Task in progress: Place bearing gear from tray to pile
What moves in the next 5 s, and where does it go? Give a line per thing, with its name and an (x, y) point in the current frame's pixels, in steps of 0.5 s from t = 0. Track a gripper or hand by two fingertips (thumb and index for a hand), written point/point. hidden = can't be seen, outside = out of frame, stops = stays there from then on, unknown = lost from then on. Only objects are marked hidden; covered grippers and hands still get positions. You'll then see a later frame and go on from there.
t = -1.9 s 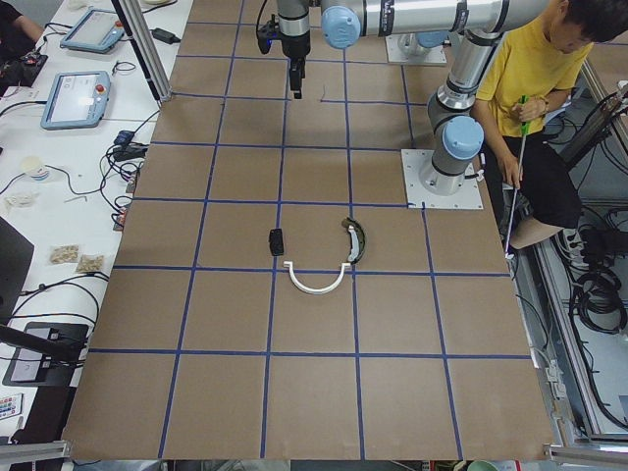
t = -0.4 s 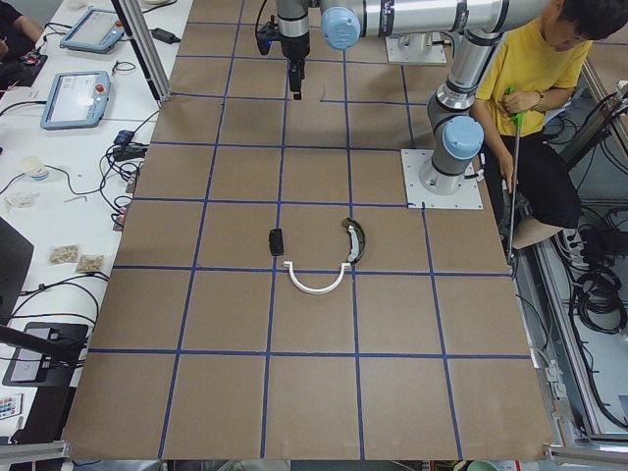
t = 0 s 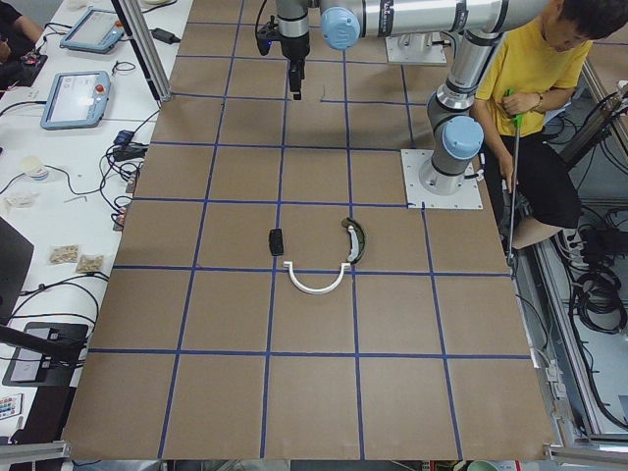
hand on the right: (508, 96)/(502, 104) (509, 99)/(504, 106) (511, 100)/(505, 106) (514, 98)/(507, 105) (520, 101)/(513, 107) (541, 112)/(537, 119) (556, 122)/(555, 130) (553, 129)/(554, 137) (550, 137)/(553, 145) (548, 138)/(550, 146) (546, 138)/(546, 146)
robot's right gripper: outside outside outside outside outside outside outside (288, 9)/(285, 6) (292, 63)/(291, 59) (305, 99)/(305, 95) (299, 95)/(299, 87)

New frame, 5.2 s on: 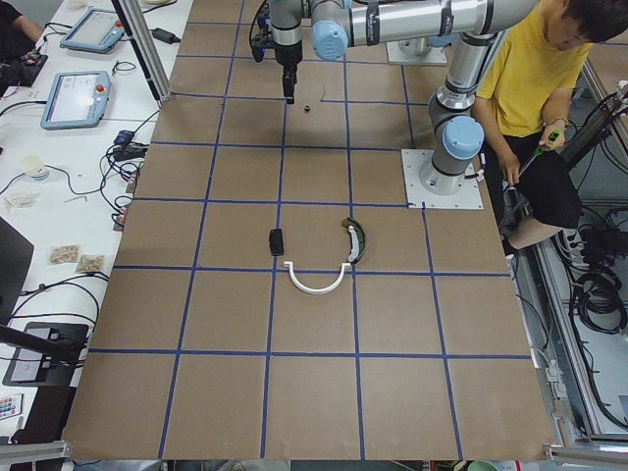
small black bearing gear: (307, 108) (307, 108) (307, 108) (307, 108) (307, 108) (307, 108) (306, 109) (305, 110) (292, 121) (278, 146) (284, 191)
robot's left gripper: (291, 104)/(294, 85) (292, 95)/(294, 78) (295, 101)/(296, 85) (300, 110)/(301, 94) (302, 114)/(304, 99) (303, 116)/(305, 103) (307, 116)/(308, 110) (308, 114)/(309, 110) (296, 116)/(296, 112) (276, 151)/(276, 146) (290, 206)/(290, 200)
robot's right gripper: (286, 69)/(288, 57) outside outside outside outside outside outside outside outside outside (296, 27)/(297, 24)

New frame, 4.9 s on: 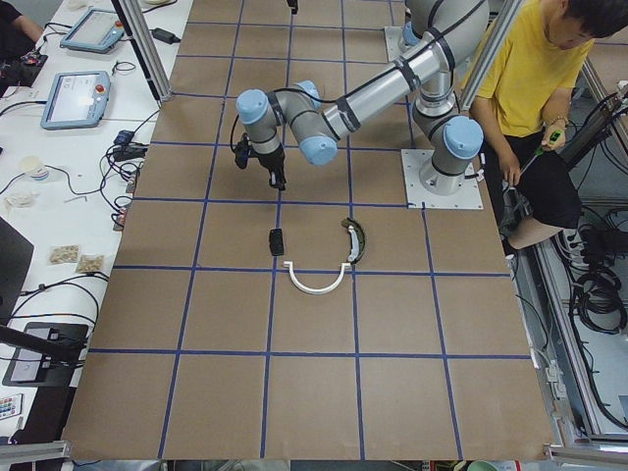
small black bearing gear: (282, 186) (295, 219) (308, 248) stops
small black bearing gear: (294, 12) (307, 57) (317, 100) (311, 107) (308, 111) hidden hidden (308, 111) stops
robot's left gripper: (286, 198)/(286, 192) (309, 241)/(309, 234) (313, 248)/(313, 242) (312, 252)/(311, 244) (311, 253)/(306, 229) (278, 205)/(276, 183) (266, 149)/(266, 130) (281, 117)/(282, 99) (300, 110)/(300, 93) (308, 117)/(308, 101) (309, 119)/(308, 106)
robot's right gripper: (295, 20)/(296, 17) (307, 74)/(309, 70) (318, 103)/(320, 99) (315, 109)/(316, 105) (295, 100)/(299, 91) (284, 51)/(288, 38) (285, 2)/outside outside outside outside outside

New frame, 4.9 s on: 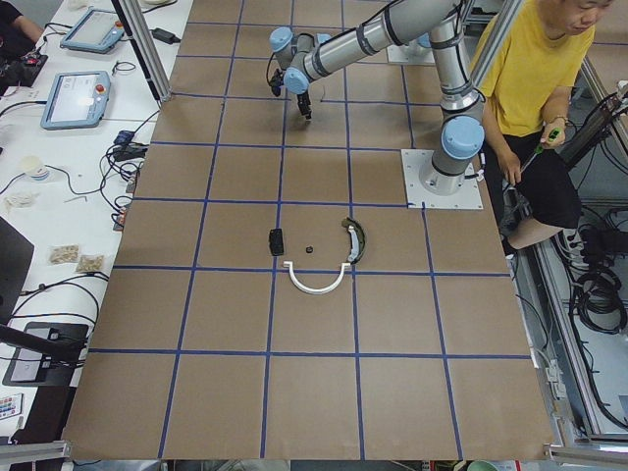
small black bearing gear: (308, 111) (305, 110) (301, 112) (292, 147) (283, 183) (291, 216) (301, 235) (304, 240) stops
hand on the right: (546, 135)/(545, 145) (548, 136)/(548, 146) (550, 136)/(551, 146) (550, 137)/(552, 146) (551, 137)/(553, 146) (551, 137)/(553, 146) (551, 137)/(553, 146) (553, 136)/(556, 145) (557, 134)/(560, 142) (557, 135)/(561, 142) (543, 143)/(546, 152)
robot's left gripper: (309, 119)/(308, 105) (308, 115)/(308, 111) (301, 114)/(300, 110) (277, 131)/(276, 126) (278, 181)/(278, 175) (302, 226)/(302, 219) (308, 238)/(307, 231) (309, 242)/(309, 236) (310, 244)/(310, 238) (309, 248)/(308, 236) (299, 245)/(298, 221)

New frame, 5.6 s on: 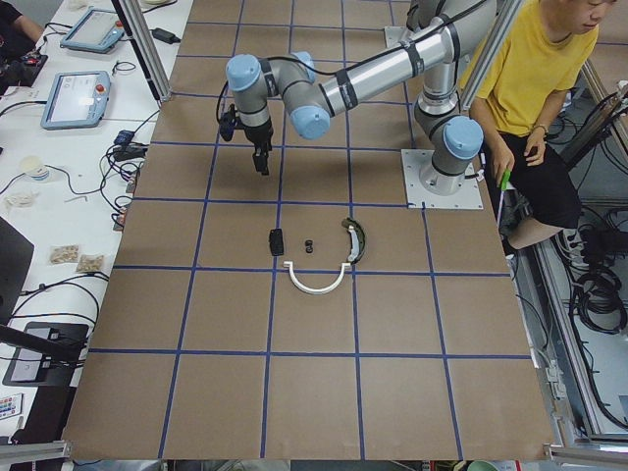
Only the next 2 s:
hand on the left: (510, 171)/(499, 184) (533, 125)/(529, 136) (556, 78)/(558, 88) (582, 84)/(587, 90) (611, 136)/(616, 135)
robot's left gripper: (267, 175)/(270, 153) (279, 108)/(281, 87) (289, 88)/(292, 67) (298, 83)/(301, 62) (302, 88)/(304, 68)

